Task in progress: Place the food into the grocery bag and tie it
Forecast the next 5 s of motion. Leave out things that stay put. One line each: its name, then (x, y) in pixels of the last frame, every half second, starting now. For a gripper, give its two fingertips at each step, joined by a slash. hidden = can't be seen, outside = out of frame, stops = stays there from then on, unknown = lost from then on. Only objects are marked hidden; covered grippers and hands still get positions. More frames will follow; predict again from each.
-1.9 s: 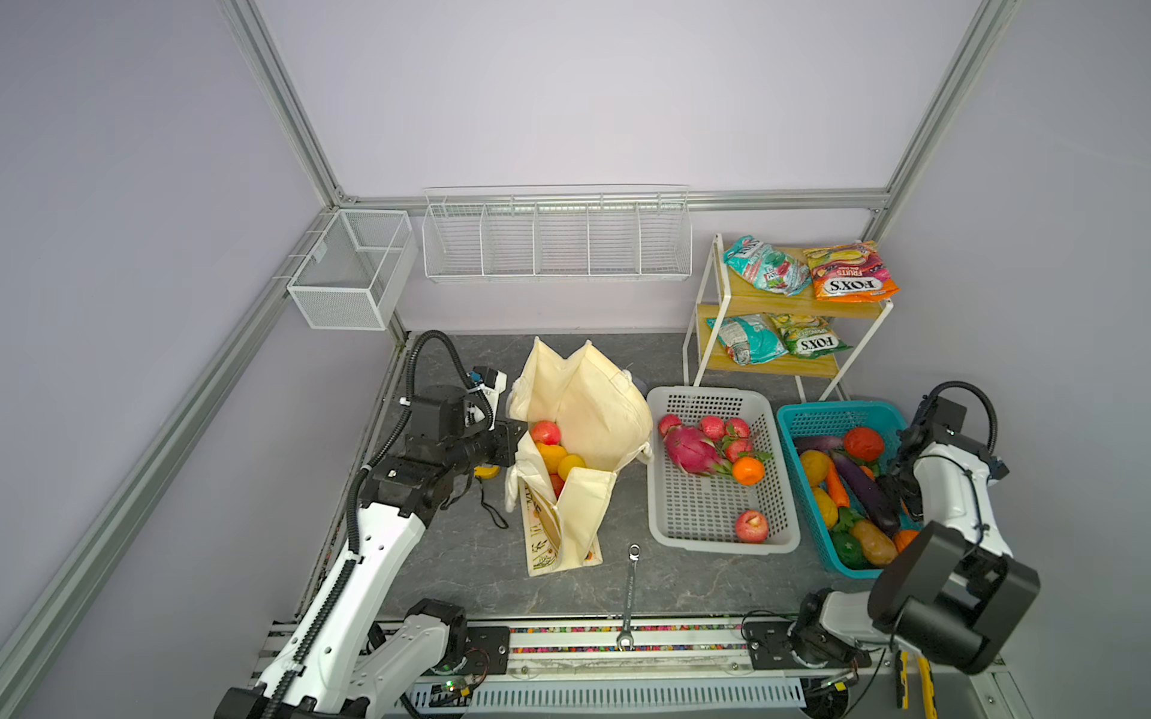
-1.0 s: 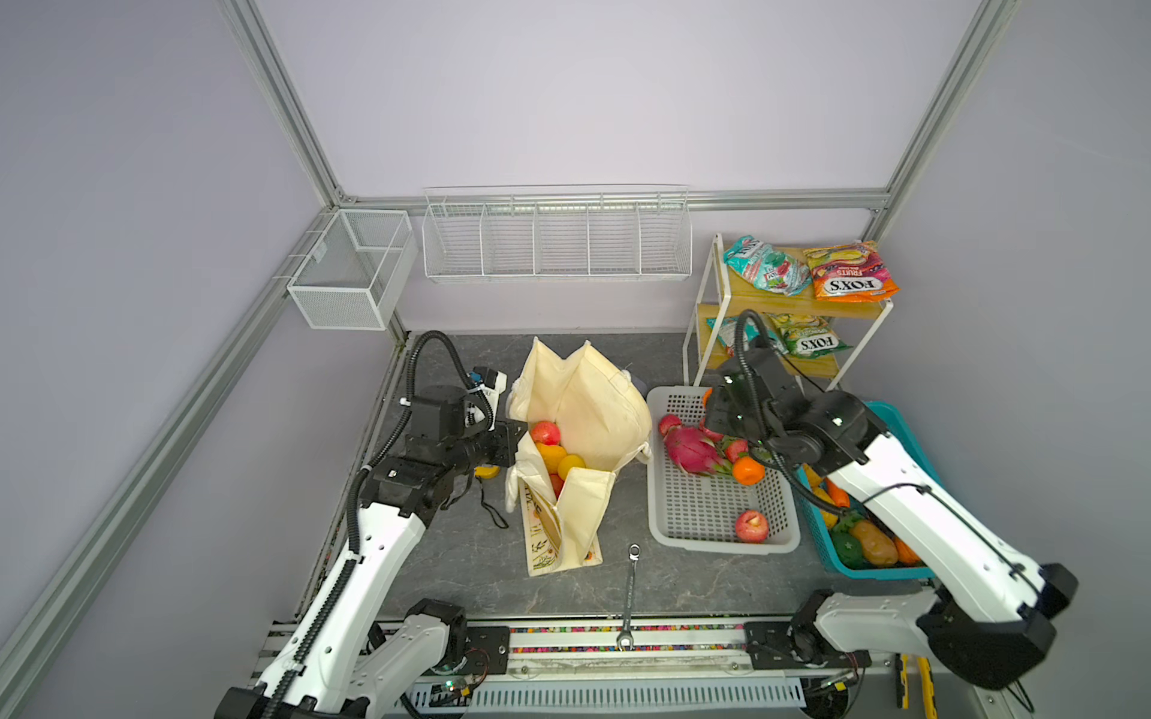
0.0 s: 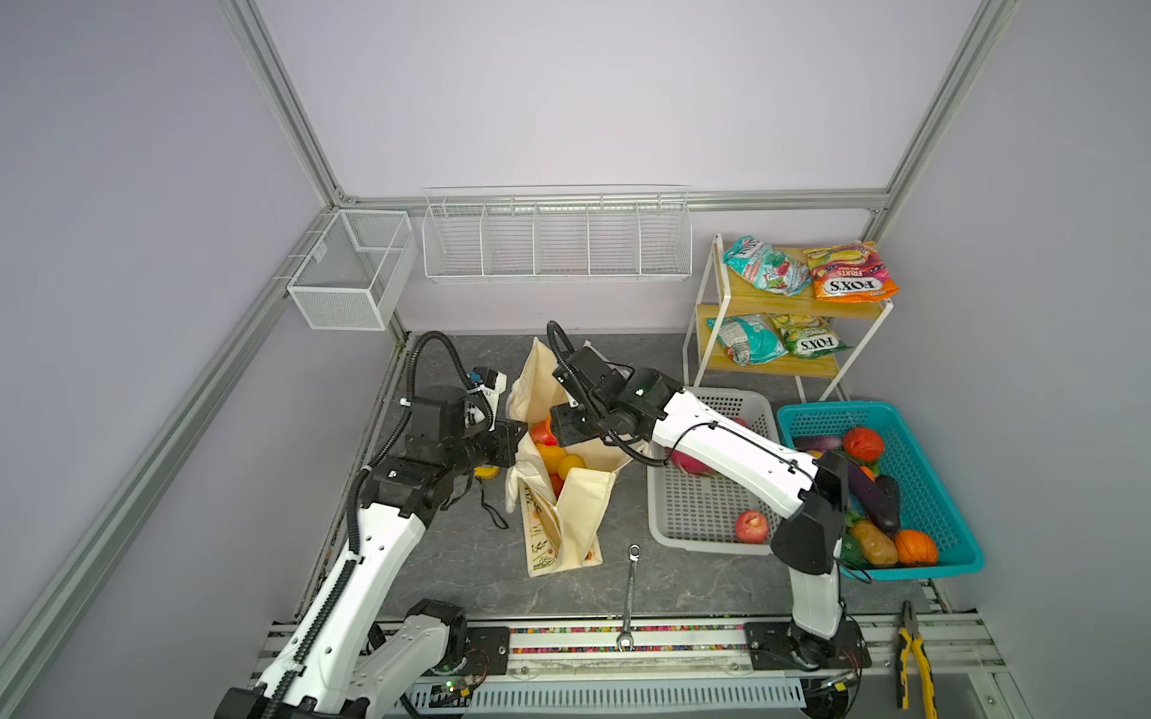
round orange vegetable: (559, 426) (547, 437) (547, 443) (552, 457) stops
robot's right gripper: (553, 428)/(578, 421) (544, 451)/(568, 444) (541, 466)/(564, 459) (534, 471)/(564, 463) (533, 459)/(570, 448) (565, 412)/(608, 400) (735, 383)/(783, 400) (838, 439)/(868, 482) (871, 463)/(881, 509) (873, 464)/(876, 507) (869, 468)/(870, 509)

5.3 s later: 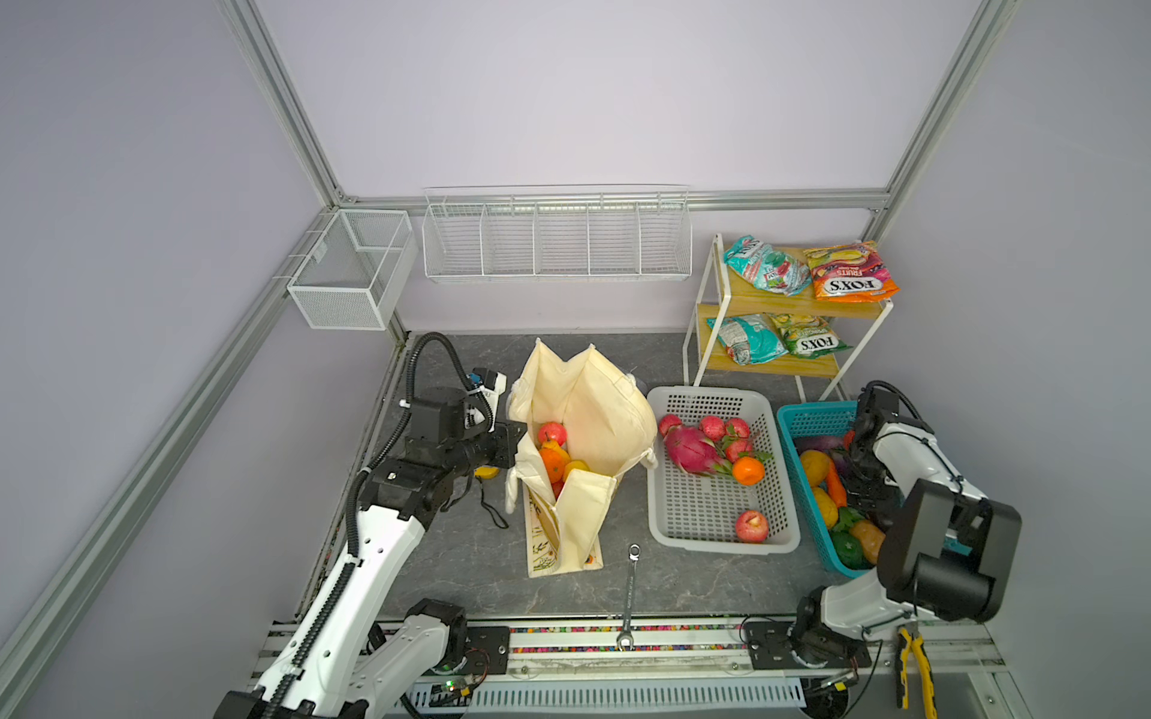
robot's right gripper: (866, 471)/(867, 510) (866, 471)/(865, 513) (868, 474)/(865, 507) (870, 477)/(869, 502) (880, 471)/(879, 495) (880, 464)/(880, 491) (870, 475)/(872, 523) (870, 478)/(868, 520) (867, 484)/(863, 513) (889, 475)/(885, 496) (878, 440)/(879, 464)

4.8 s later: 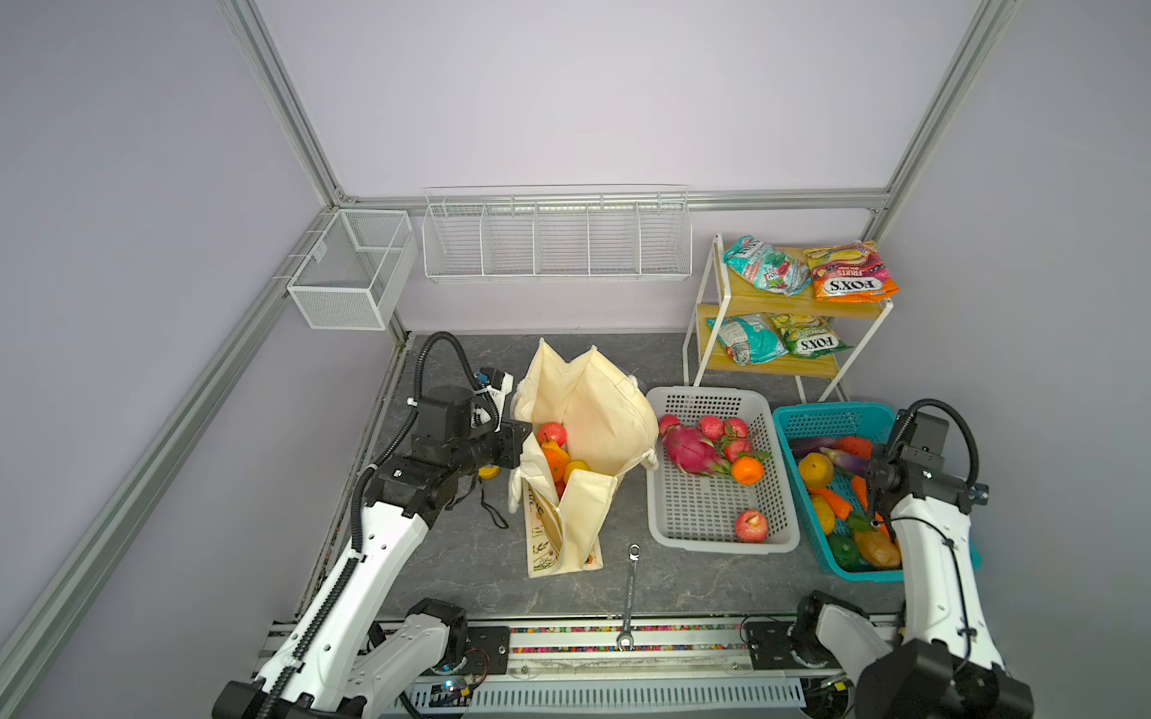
dark purple eggplant: (860, 471) hidden hidden hidden (574, 451) (565, 460) (558, 467) (558, 464) (561, 459) stops
robot's right gripper: (889, 463)/(887, 486) (858, 412)/(864, 435) (696, 365)/(716, 375) (574, 385)/(596, 381) (558, 428)/(578, 421) (550, 456)/(569, 449) (544, 470)/(568, 461) (536, 478)/(573, 465) (536, 469)/(575, 454) (550, 422)/(593, 407) (645, 387)/(696, 379)

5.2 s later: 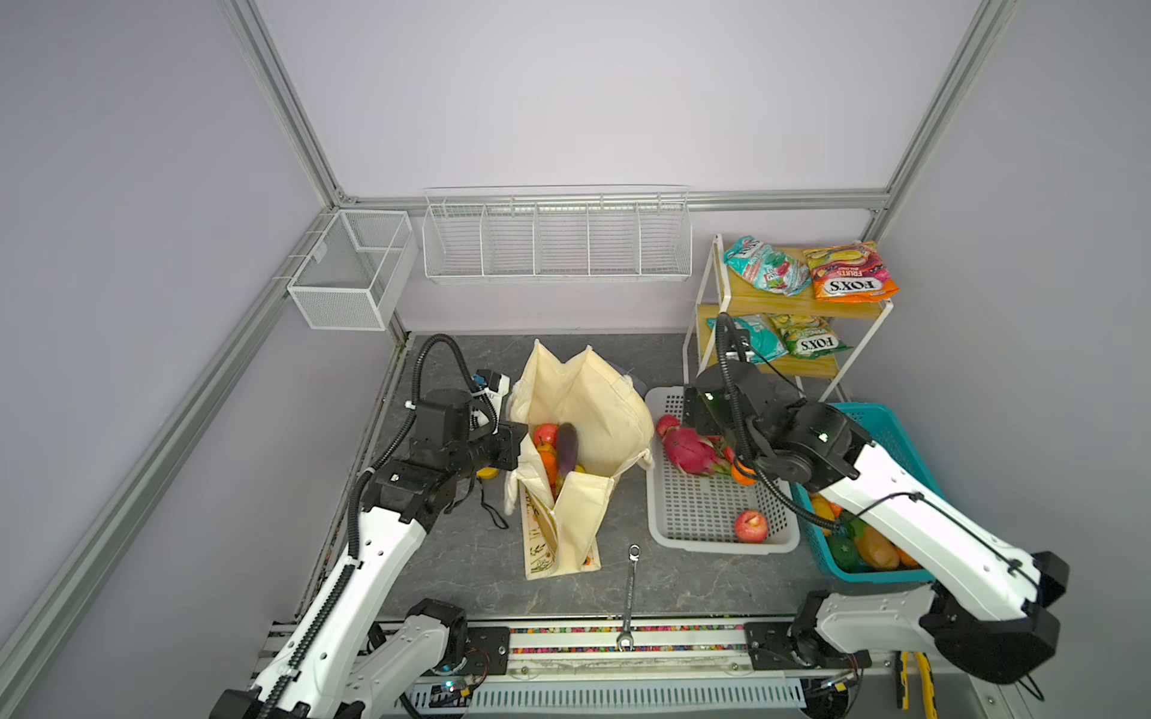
yellow potato: hidden (818, 480) (818, 480) (818, 480) (818, 480) (818, 480) (818, 482) (825, 460) (781, 440) (703, 421) (606, 410)
robot's right gripper: (692, 389)/(743, 388) (818, 423)/(868, 449) (828, 459)/(867, 494) (824, 455)/(855, 492) (812, 458)/(842, 494) (807, 459)/(836, 497) (809, 469)/(826, 493) (830, 446)/(845, 469) (814, 405)/(828, 425) (701, 412)/(721, 423) (596, 394)/(618, 396)

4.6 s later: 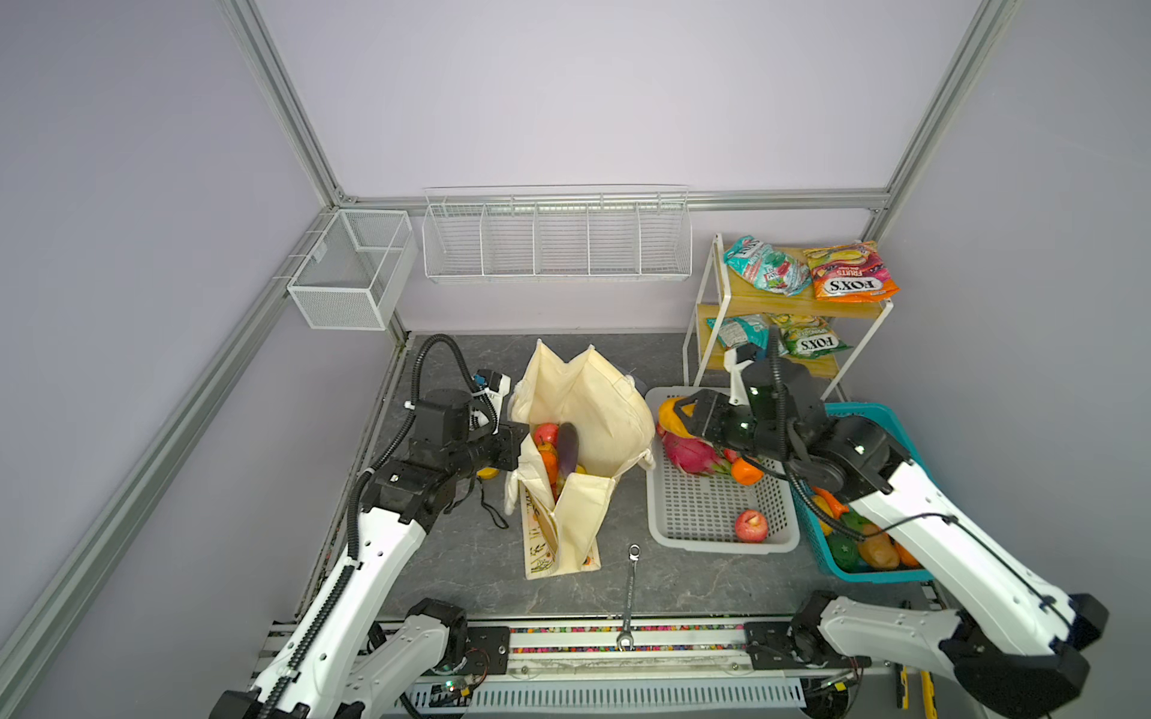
yellow potato: (678, 417) (588, 408) (567, 422) (557, 432) stops
robot's right gripper: (675, 406)/(695, 413) (585, 400)/(607, 401) (559, 418)/(581, 416) (550, 437)/(574, 433) (538, 445)/(564, 439) (535, 455)/(566, 447) (538, 458)/(575, 446) (540, 449)/(579, 436) (555, 401)/(598, 389) (750, 332)/(798, 347) (834, 296)/(853, 337)

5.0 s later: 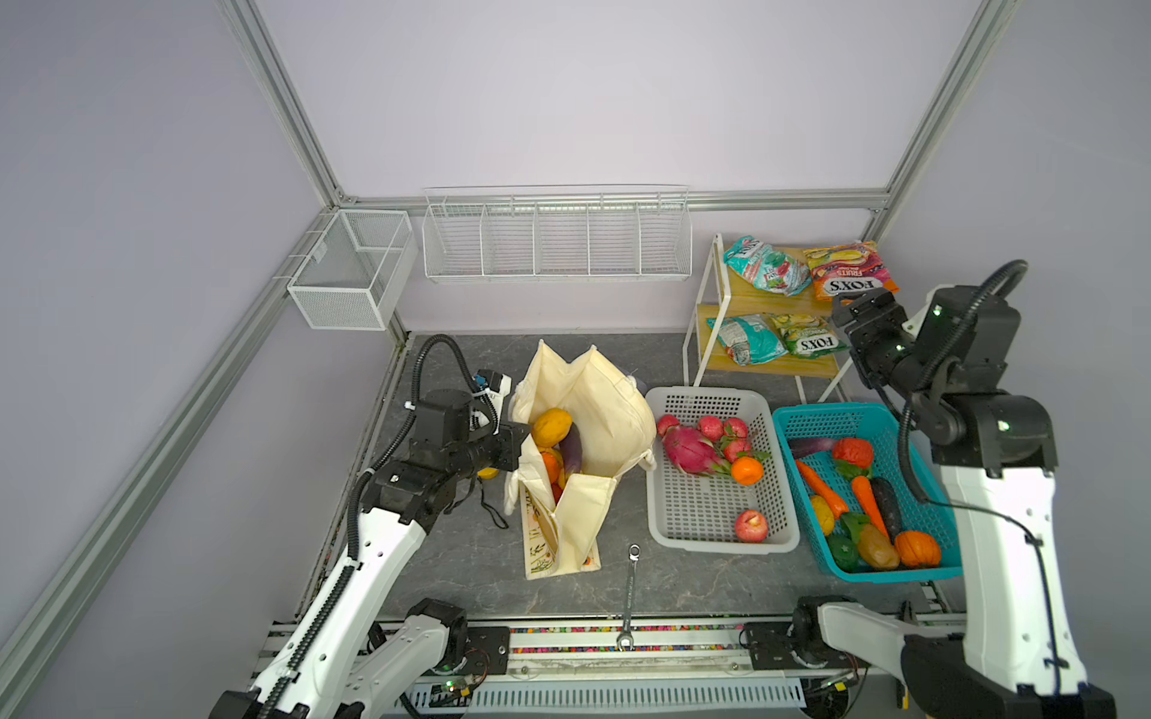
teal candy bag: (766, 266) (766, 266) (766, 266) (766, 266) (766, 266) (766, 266) (766, 266) (766, 266) (763, 264) (755, 260) (735, 243)
robot's right gripper: (834, 296)/(853, 337) (805, 289)/(812, 324) (794, 271)/(799, 302) (790, 260)/(794, 290) (798, 261)/(803, 293) (804, 261)/(808, 294) (796, 269)/(799, 301) (791, 266)/(793, 295) (784, 273)/(784, 291) (770, 281)/(770, 285) (743, 258)/(742, 260)

